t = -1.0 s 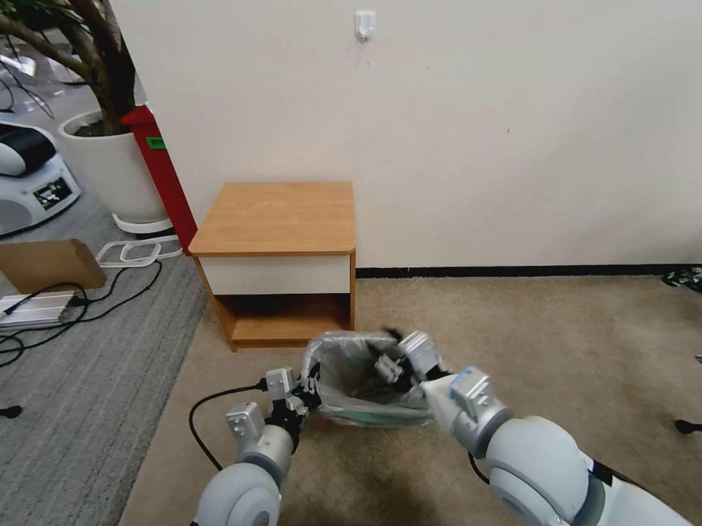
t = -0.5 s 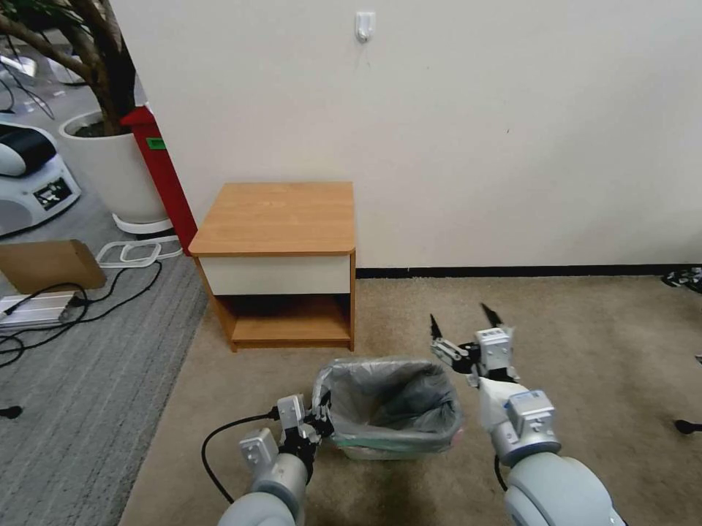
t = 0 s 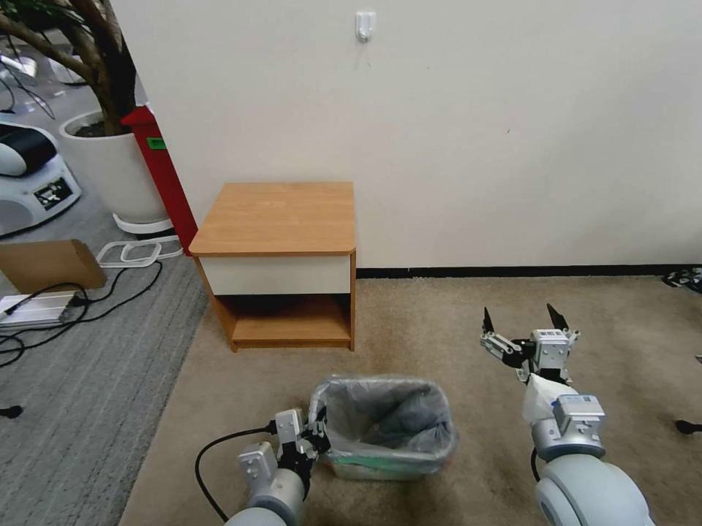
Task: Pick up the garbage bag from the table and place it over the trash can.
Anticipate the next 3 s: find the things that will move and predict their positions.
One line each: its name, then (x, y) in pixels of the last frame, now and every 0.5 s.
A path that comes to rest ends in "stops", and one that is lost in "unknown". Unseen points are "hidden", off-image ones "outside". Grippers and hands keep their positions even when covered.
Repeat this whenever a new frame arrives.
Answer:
robot's left gripper: (321, 415) (318, 420) (289, 417) (231, 374) (219, 368) stops
robot's right gripper: (520, 317) (528, 320) (530, 326) (509, 366) (516, 366) stops

